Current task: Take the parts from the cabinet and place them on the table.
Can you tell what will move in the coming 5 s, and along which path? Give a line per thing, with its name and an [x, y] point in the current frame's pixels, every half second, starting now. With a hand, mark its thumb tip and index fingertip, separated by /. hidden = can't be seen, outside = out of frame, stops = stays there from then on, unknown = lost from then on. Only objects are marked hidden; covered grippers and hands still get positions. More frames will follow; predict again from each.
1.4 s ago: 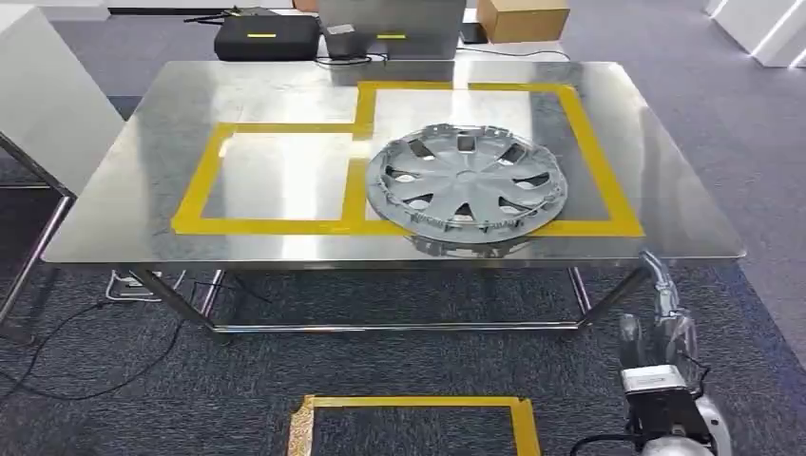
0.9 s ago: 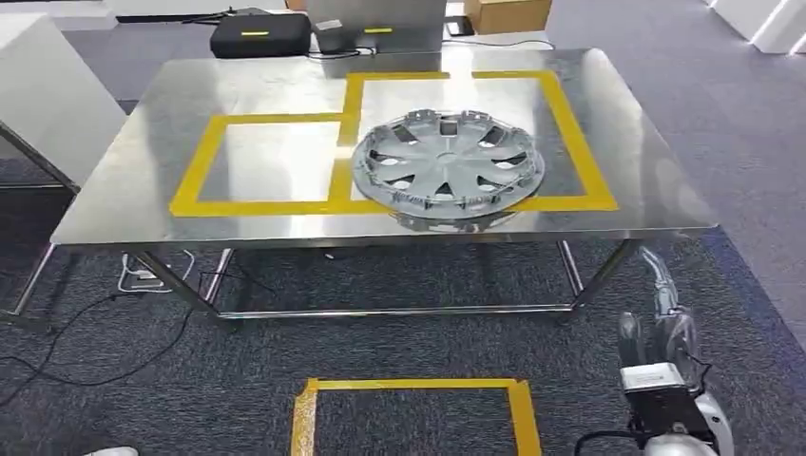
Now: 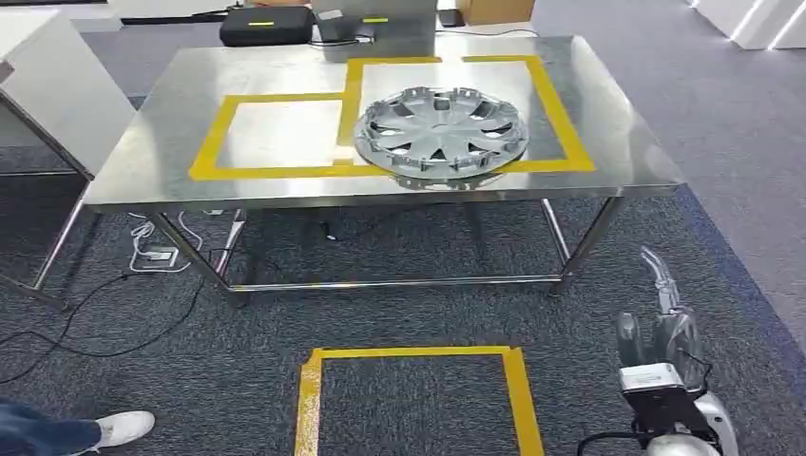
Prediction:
right robot hand: [625, 315]/[642, 248] [623, 316]/[640, 250] [621, 318]/[637, 252] [616, 320]/[630, 259] [608, 322]/[626, 266] [590, 325]/[625, 272] [573, 328]/[622, 275] [573, 330]/[624, 276] [568, 346]/[614, 296] [555, 383]/[587, 343] [550, 429]/[573, 395]

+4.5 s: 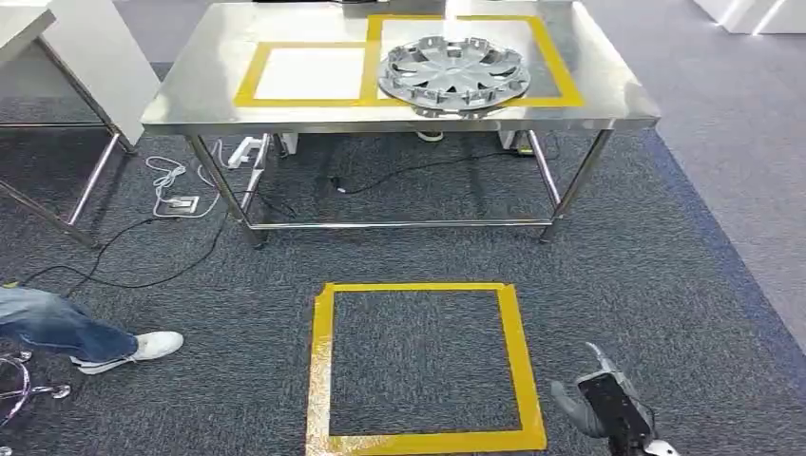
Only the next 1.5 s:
right robot hand: [555, 383]/[587, 343] [550, 429]/[573, 395] [550, 454]/[565, 430] outside

